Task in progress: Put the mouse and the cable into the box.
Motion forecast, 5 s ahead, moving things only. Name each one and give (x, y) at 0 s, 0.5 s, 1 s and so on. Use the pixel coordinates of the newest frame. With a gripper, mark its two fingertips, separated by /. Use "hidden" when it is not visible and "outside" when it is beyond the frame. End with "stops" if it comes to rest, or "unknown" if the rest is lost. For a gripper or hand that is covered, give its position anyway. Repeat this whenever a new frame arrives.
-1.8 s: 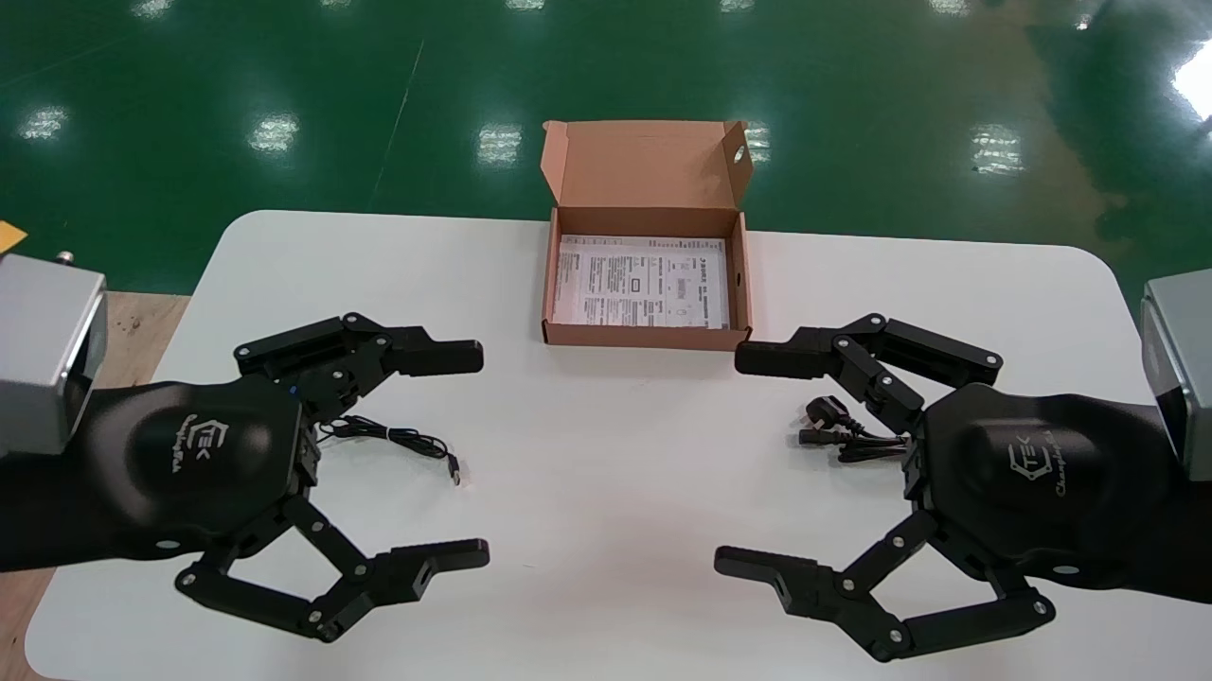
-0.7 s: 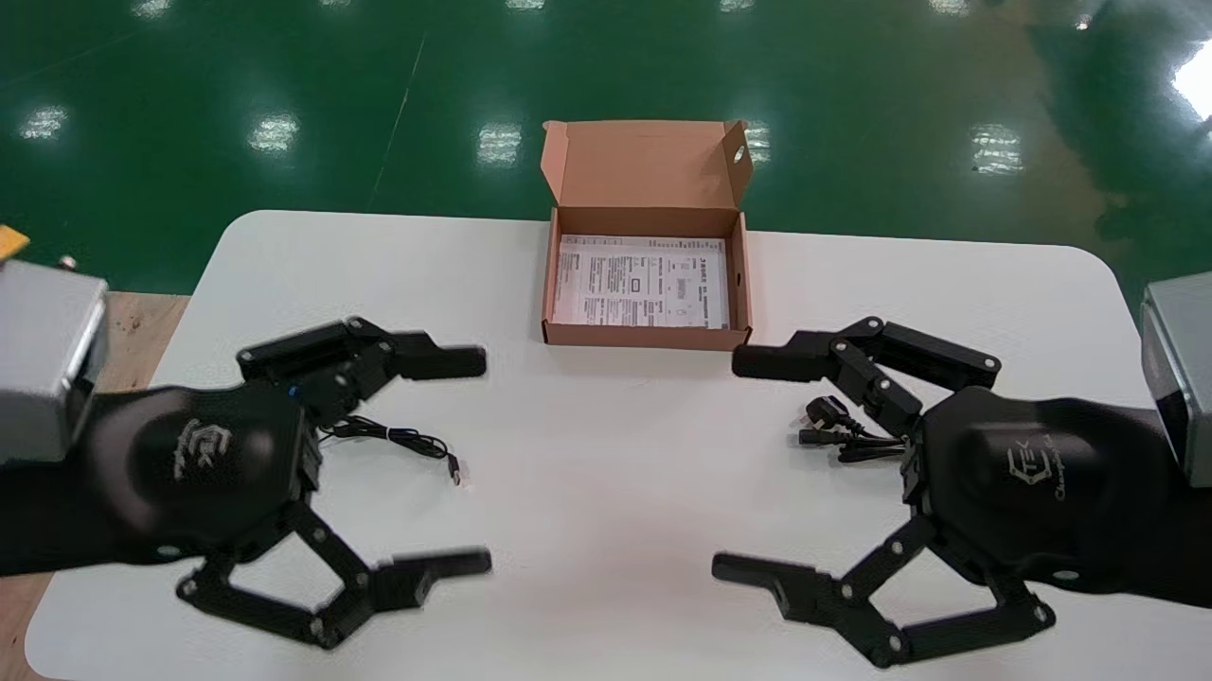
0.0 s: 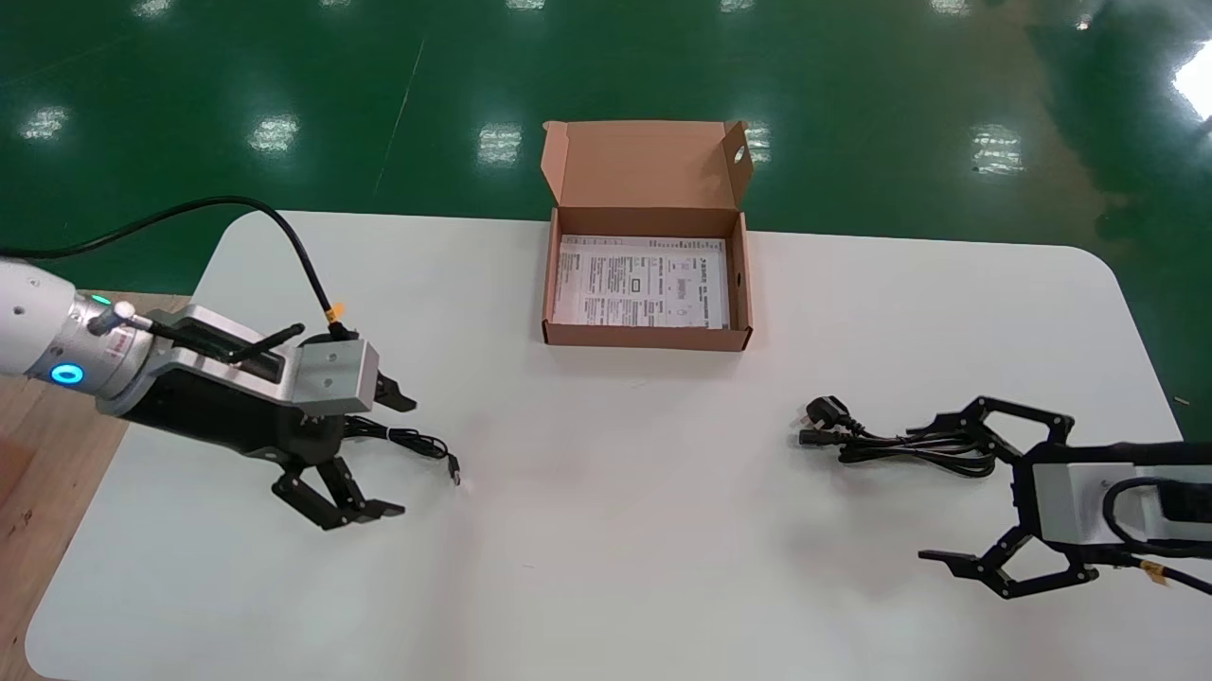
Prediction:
black wired mouse: (314, 371) (314, 371) (314, 371) (314, 371) (314, 371) (314, 371) (323, 356) (385, 70) hidden hidden hidden
bundled black power cable: (896, 439) (896, 439) (896, 439) (896, 439) (895, 434) (894, 425) (895, 377) (752, 199) (676, 219) (646, 269) (648, 280)
robot's left gripper: (400, 503)/(413, 420) (363, 480)/(373, 406) (346, 467)/(353, 396) (346, 463)/(352, 396) (352, 457)/(357, 405) (357, 443)/(359, 421) (364, 357)/(364, 351) outside outside outside outside
robot's right gripper: (922, 518)/(917, 426) (955, 475)/(952, 397) (940, 463)/(938, 388) (937, 463)/(934, 393) (931, 451)/(929, 402) (926, 436)/(925, 416) (918, 380)/(918, 371) (791, 204)/(792, 196) (682, 229)/(682, 221) (676, 275)/(675, 268) (675, 279)/(674, 270)

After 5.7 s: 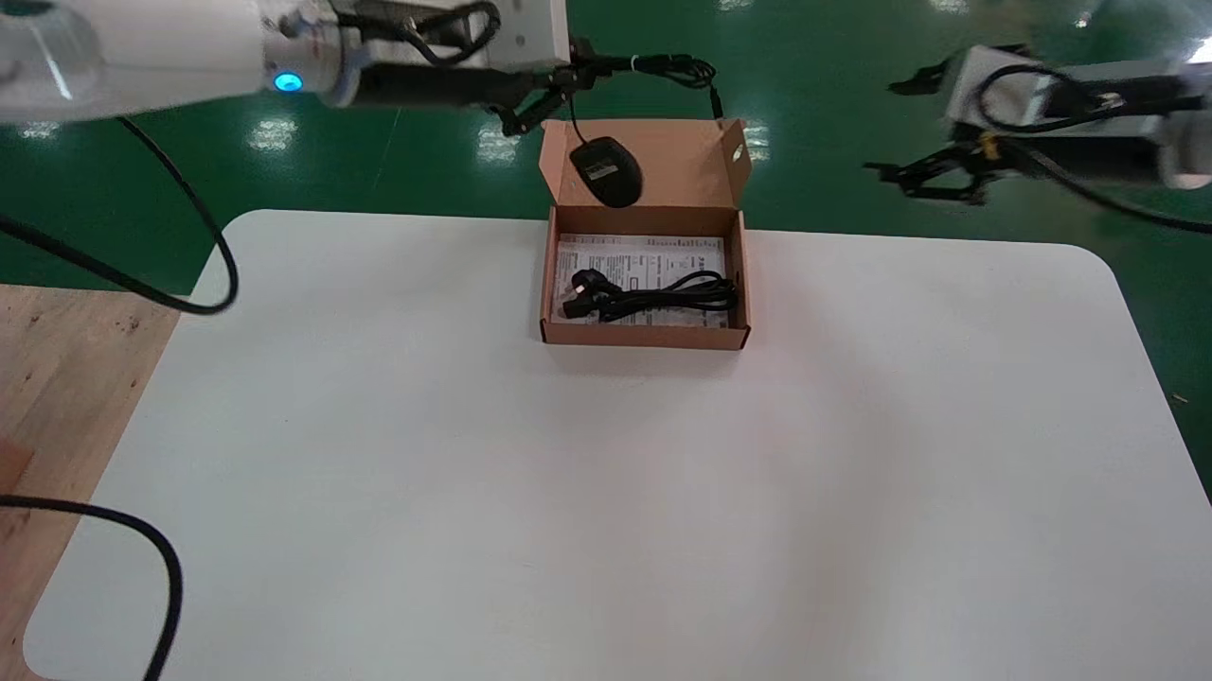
black wired mouse: (608, 166) (597, 240) stops
robot's left gripper: (603, 90)/(603, 84) (636, 228)/(636, 223) (621, 269)/(620, 265) (615, 279)/(614, 274) (624, 294)/(616, 274) (630, 319)/(606, 270) (601, 340)/(567, 266) (540, 407)/(514, 299) (468, 550)/(466, 391) stops
robot's right gripper: (908, 139)/(923, 95) (1177, 141)/outside outside outside outside (1080, 207)/(1136, 110) (931, 249)/(978, 154) (816, 346)/(849, 239) (747, 523)/(759, 370) (744, 548)/(753, 386) (746, 532)/(757, 376)

